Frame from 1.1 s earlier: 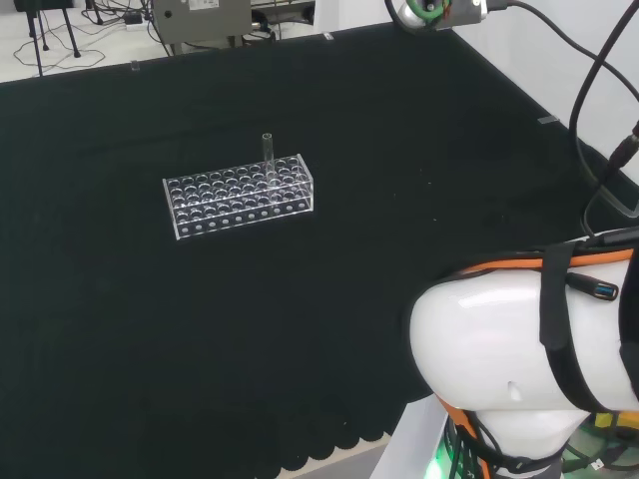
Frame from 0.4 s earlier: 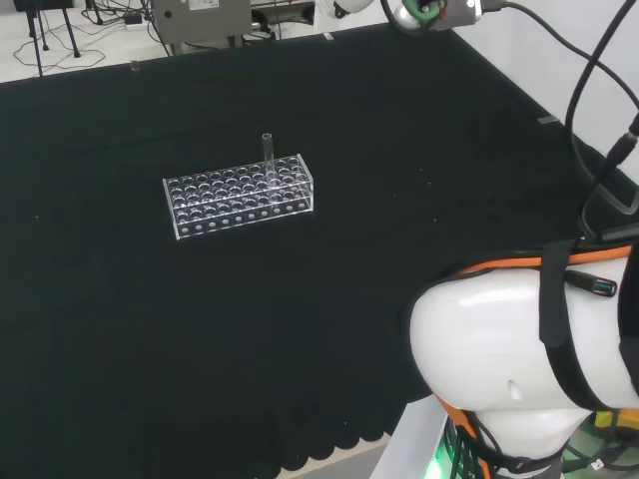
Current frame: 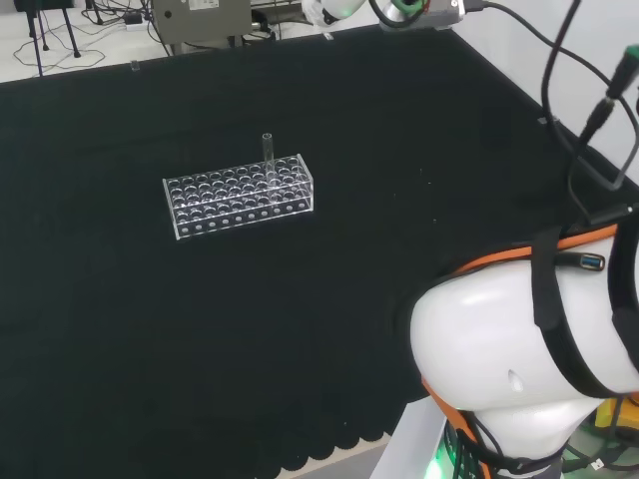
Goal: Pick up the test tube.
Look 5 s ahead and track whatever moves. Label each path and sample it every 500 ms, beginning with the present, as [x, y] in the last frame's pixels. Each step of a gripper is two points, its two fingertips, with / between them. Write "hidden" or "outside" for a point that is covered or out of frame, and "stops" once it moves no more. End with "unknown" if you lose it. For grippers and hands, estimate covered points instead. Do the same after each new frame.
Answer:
robot gripper: [310, 13]/[307, 0] [295, 23]/[290, 0] [272, 44]/[267, 5] [263, 66]/[257, 27] [258, 89]/[252, 51] [266, 113]/[261, 81] [266, 135]/[261, 108] [261, 150]/[257, 126] [262, 157]/[258, 135] [262, 157]/[259, 138] [264, 157]/[262, 144]

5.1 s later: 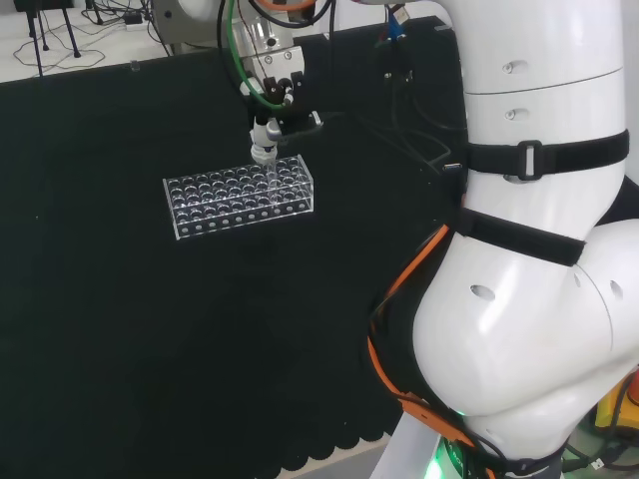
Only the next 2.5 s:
clear glass test tube: [271, 169] [271, 168] [270, 161] [272, 155] [271, 144] [266, 130]
robot gripper: [265, 157]/[263, 146] [264, 155]/[262, 145] [262, 146]/[260, 136] [265, 139]/[262, 128] [265, 126]/[262, 115] [261, 109]/[258, 98]

